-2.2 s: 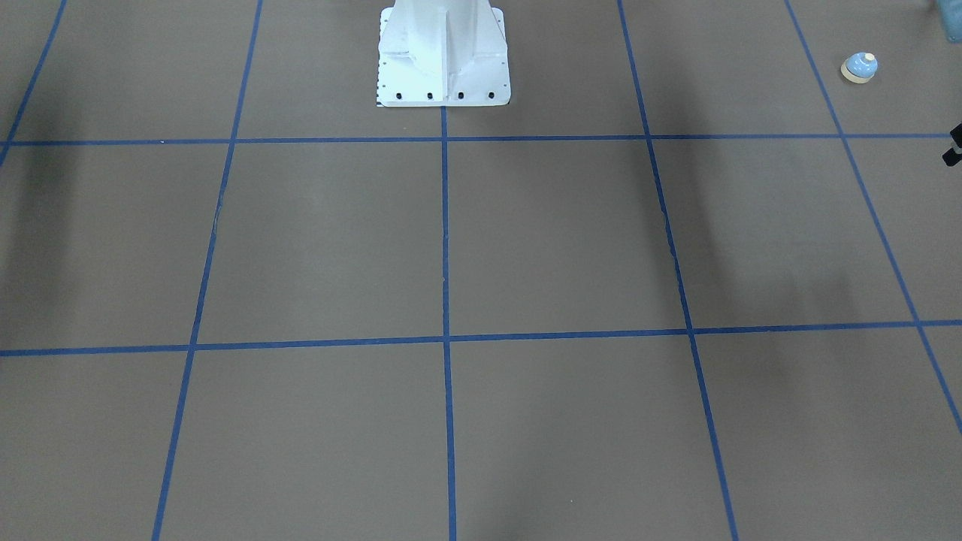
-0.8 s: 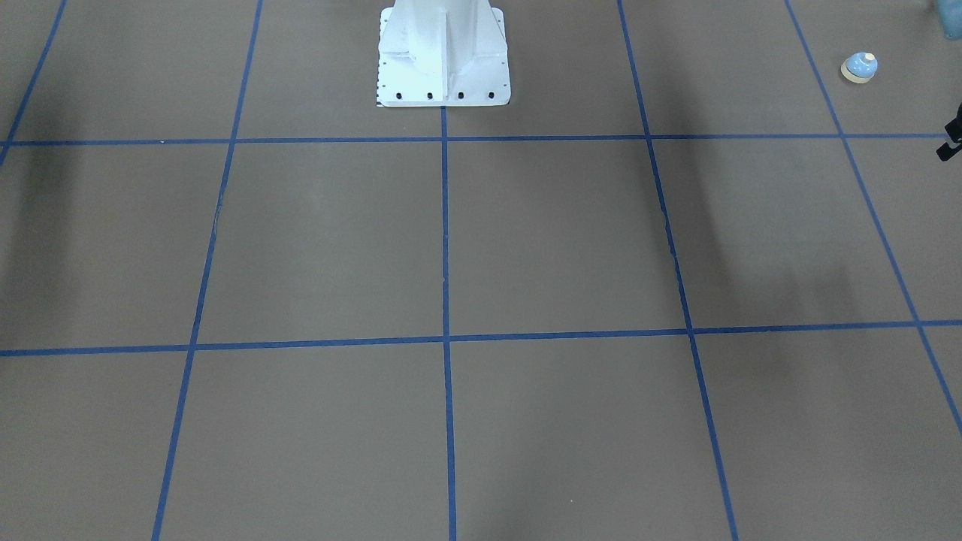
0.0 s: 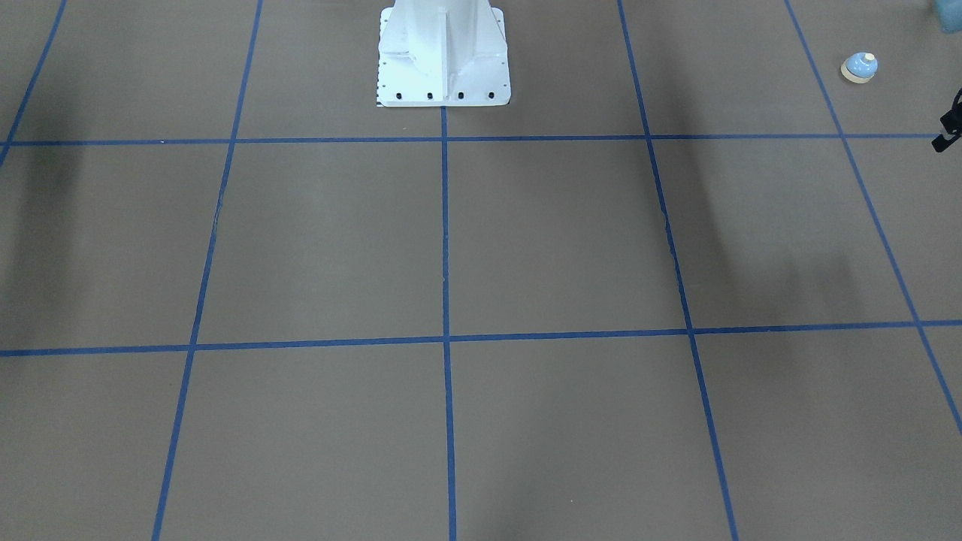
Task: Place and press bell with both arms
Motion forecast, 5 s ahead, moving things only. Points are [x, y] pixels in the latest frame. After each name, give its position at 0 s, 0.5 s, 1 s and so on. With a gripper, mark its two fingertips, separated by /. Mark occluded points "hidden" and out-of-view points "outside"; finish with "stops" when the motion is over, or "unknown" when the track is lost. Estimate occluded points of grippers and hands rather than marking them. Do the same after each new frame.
robot's left gripper: outside/[936, 147] outside/[931, 131] outside/[924, 122] [949, 121]/[903, 122] [930, 102]/[885, 102] [918, 83]/[875, 79] [904, 80]/[862, 72] [901, 76]/[860, 67] [894, 79]/[854, 71] [883, 78]/[844, 71] [885, 74]/[845, 68]

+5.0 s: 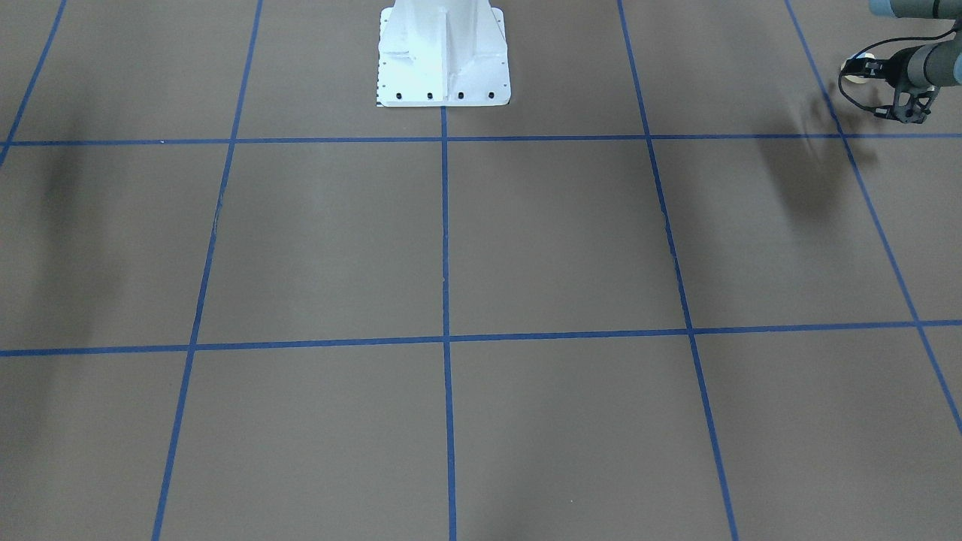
small blue bell: [858, 68] [858, 68] [858, 68] [858, 68] [855, 67] [851, 66] [835, 49] [777, 66] [693, 111] [639, 140] hidden
robot's left gripper: [885, 74]/[845, 68] [884, 71]/[845, 65] [881, 69]/[842, 64] [880, 67]/[844, 63] [875, 66]/[844, 63] [867, 65]/[841, 63] [850, 47]/[824, 42] [806, 60]/[780, 55] [722, 115]/[692, 113] [609, 158]/[574, 156] [504, 200]/[468, 199]

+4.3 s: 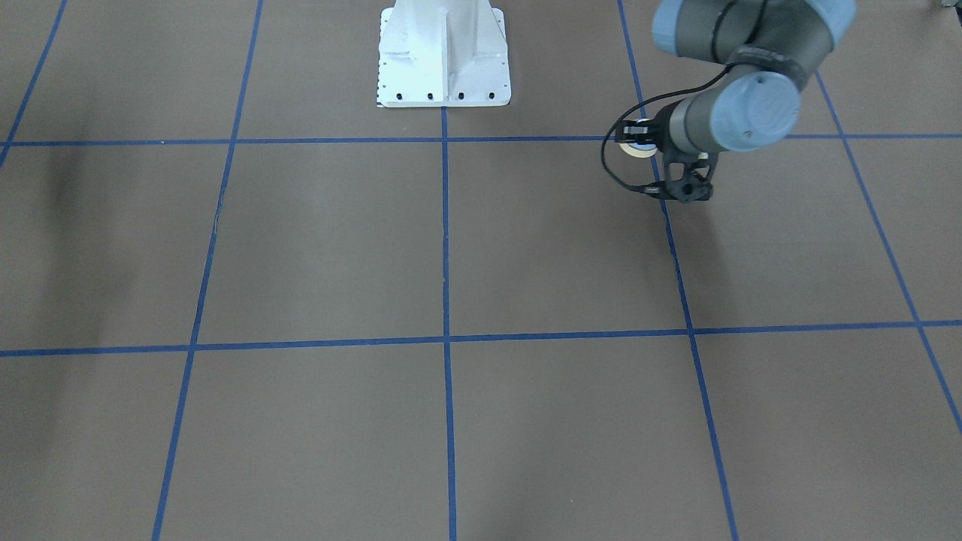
small blue bell: [639, 140] hidden hidden hidden hidden hidden hidden hidden [445, 231] stops
robot's left gripper: [657, 138]/[623, 136] [530, 187]/[494, 186] [472, 216]/[437, 217] [462, 222]/[428, 223] [463, 225]/[429, 226] [462, 225]/[429, 226] [464, 227]/[430, 228] [469, 229]/[422, 231] [486, 234]/[429, 236] [619, 210]/[563, 208] [710, 207]/[655, 200]
robot's right gripper: outside outside outside outside outside outside outside outside [25, 241]/outside [240, 252]/[178, 265] [414, 218]/[364, 218]

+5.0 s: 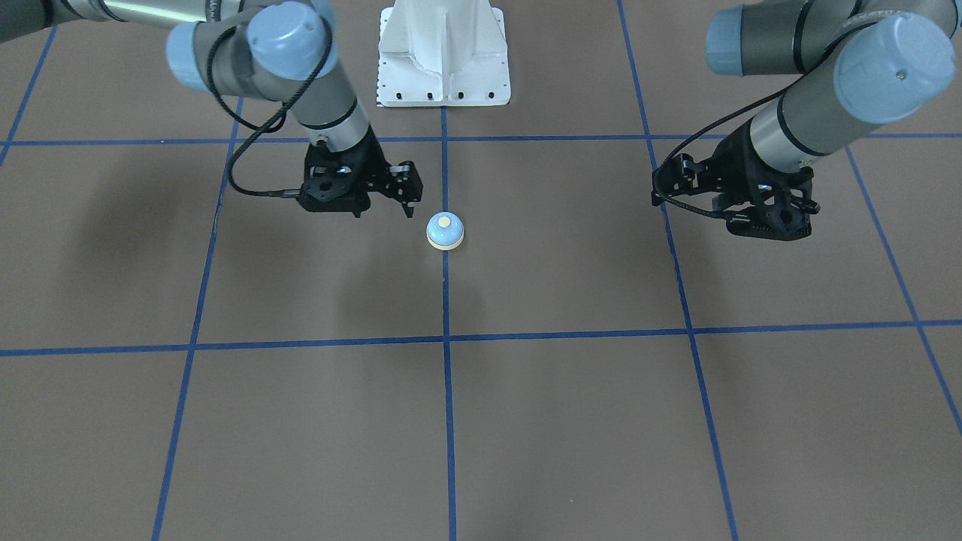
robot's left gripper: [710, 207]/[655, 200] [716, 207]/[661, 200] [715, 206]/[660, 199] [715, 204]/[660, 196] [716, 202]/[661, 194] [784, 206]/[727, 196] [929, 194]/[868, 179] outside outside stops
robot's right gripper: [413, 218]/[362, 218] [444, 219]/[439, 219] [448, 225]/[448, 225] [445, 229]/[445, 229] [426, 227]/[426, 227] [259, 239]/[257, 239] [33, 224]/outside outside outside stops

